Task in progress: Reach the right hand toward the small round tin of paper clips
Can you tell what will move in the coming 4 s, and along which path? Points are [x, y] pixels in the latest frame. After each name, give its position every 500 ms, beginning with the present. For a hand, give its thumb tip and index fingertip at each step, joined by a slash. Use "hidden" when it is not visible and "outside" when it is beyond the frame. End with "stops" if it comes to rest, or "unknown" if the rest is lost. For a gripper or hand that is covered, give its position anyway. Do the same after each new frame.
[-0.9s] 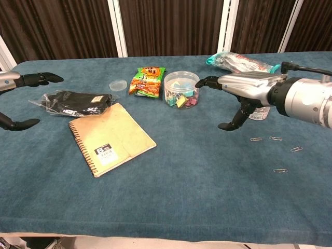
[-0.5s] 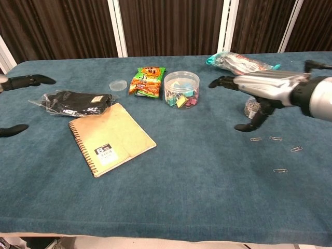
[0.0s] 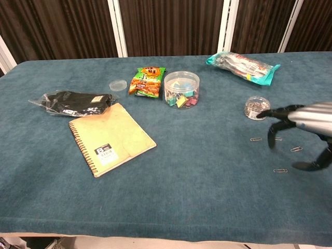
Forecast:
silver paper clip: [281, 171] [281, 171] [281, 171] [281, 172] [282, 172] [279, 157] [270, 116] [263, 93] [261, 95]
right robot hand: [293, 165]/[272, 148] [301, 176]/[288, 163] [286, 175]/[285, 171] [285, 175]/[284, 173] [282, 174]/[284, 173] [279, 160]/[281, 158] [270, 119]/[273, 117] [264, 95]/[265, 94] [263, 96]/[262, 96]

